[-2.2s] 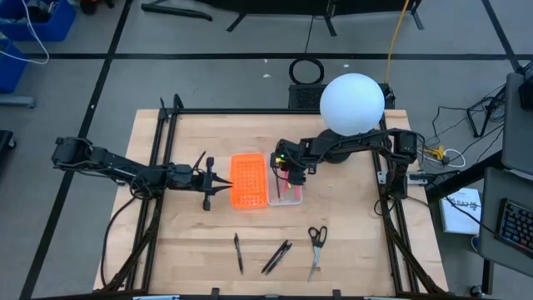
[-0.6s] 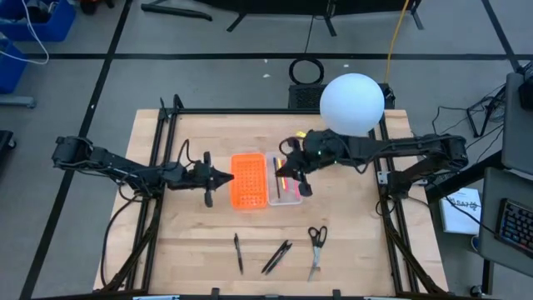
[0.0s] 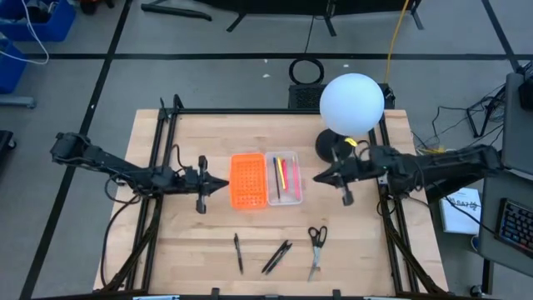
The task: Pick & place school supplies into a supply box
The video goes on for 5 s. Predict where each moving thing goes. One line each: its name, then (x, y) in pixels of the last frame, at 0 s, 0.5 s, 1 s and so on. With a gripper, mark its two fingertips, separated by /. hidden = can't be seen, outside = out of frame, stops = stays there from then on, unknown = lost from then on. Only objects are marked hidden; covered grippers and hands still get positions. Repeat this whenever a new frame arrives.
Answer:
robot's right gripper: (313, 177)/(313, 177) (323, 181)/(323, 181) (322, 179)/(322, 179) (322, 179)/(322, 179) (322, 172)/(322, 172) (322, 171)/(322, 171) (322, 171)/(322, 171) (317, 159)/(317, 159) (301, 187)/(301, 187) (330, 215)/(330, 215) (313, 229)/(316, 228)

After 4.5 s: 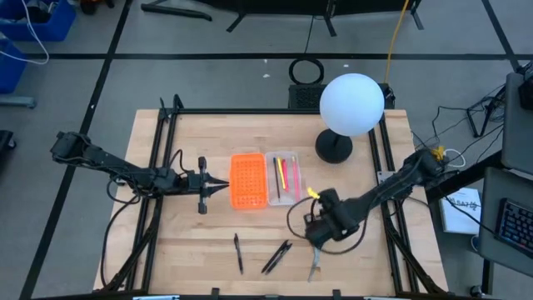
black-handled scissors: (316, 252) (316, 252) (316, 252) (316, 252) (316, 252) (317, 253) (315, 251) (312, 248) (308, 245) (296, 229) (282, 211)
robot's right gripper: (329, 213)/(329, 213) (313, 228)/(316, 228) (315, 234)/(323, 233) (315, 235)/(324, 234) (314, 235)/(322, 234) (314, 238)/(322, 237) (313, 235)/(321, 232) (316, 231)/(318, 230) (304, 226)/(306, 225) (282, 221)/(283, 220) (275, 194)/(276, 193)

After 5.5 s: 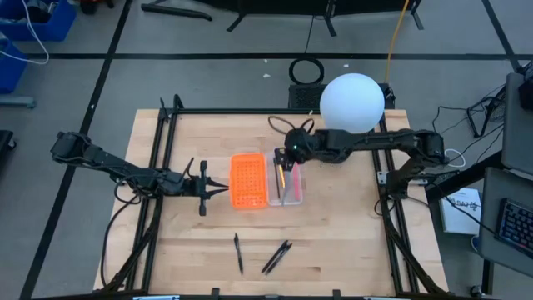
robot's left gripper: (229, 187)/(229, 189) (230, 189)/(229, 192) (230, 189)/(230, 191) (230, 189)/(230, 191) (230, 189)/(230, 191) (230, 187)/(230, 189) (227, 187)/(227, 189) (227, 192)/(227, 194) (226, 204)/(225, 206) (228, 204)/(228, 206) (237, 234)/(236, 235)
robot's right gripper: (284, 157)/(285, 157) (285, 154)/(286, 154) (286, 159)/(288, 159) (282, 163)/(289, 161) (274, 162)/(283, 159) (279, 162)/(287, 157) (281, 169)/(283, 165) (301, 183)/(301, 183) (321, 186)/(321, 186) (329, 182)/(329, 182) (328, 182)/(328, 182)

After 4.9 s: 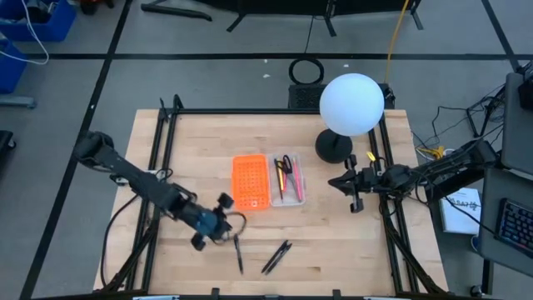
black pen: (238, 253) (238, 253) (238, 253) (238, 253) (238, 253) (238, 253) (238, 253) (238, 253) (239, 253) (235, 250) (229, 246)
robot's left gripper: (232, 227)/(231, 229) (244, 256)/(242, 257) (258, 251)/(250, 258) (251, 252)/(240, 257) (248, 252)/(235, 257) (248, 249)/(236, 253) (243, 253)/(230, 257) (242, 250)/(230, 255) (236, 254)/(234, 254) (227, 247)/(226, 247) (241, 228)/(239, 229)

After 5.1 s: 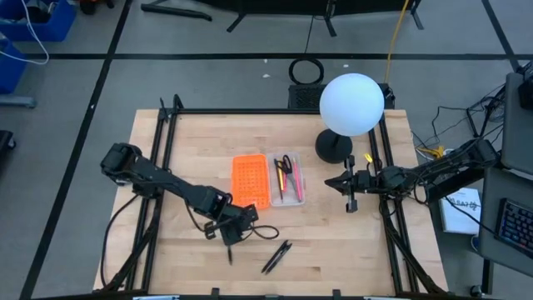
black pen: (228, 245) (228, 245) hidden hidden hidden (231, 242) (242, 231) (262, 211) hidden (294, 180) (296, 182)
robot's left gripper: (242, 230)/(239, 232) (236, 237)/(228, 240) (235, 241)/(227, 243) (234, 249)/(225, 250) (232, 251)/(231, 251) (230, 249)/(228, 249) (239, 246)/(237, 246) (259, 223)/(257, 223) (279, 181)/(278, 181) (276, 176)/(275, 176) (264, 159)/(264, 159)

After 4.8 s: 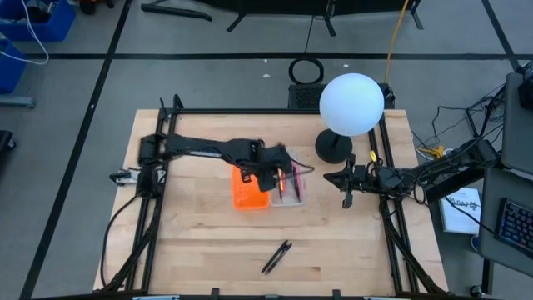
robot's left gripper: (275, 172)/(275, 172) (247, 147)/(247, 147) (234, 161)/(234, 161) (229, 166)/(229, 166) (223, 158)/(223, 158) (213, 160)/(213, 160) (209, 166)/(209, 166) (209, 167)/(209, 168) (207, 168)/(207, 170) stops
robot's right gripper: (324, 176)/(324, 176) (324, 176)/(324, 175) (324, 175)/(324, 175) (318, 181)/(318, 181) (298, 189)/(298, 189) (298, 191)/(298, 191) (298, 192)/(298, 192) (292, 189)/(292, 189) (279, 239)/(279, 239) (281, 268)/(281, 268) (277, 258)/(277, 256)

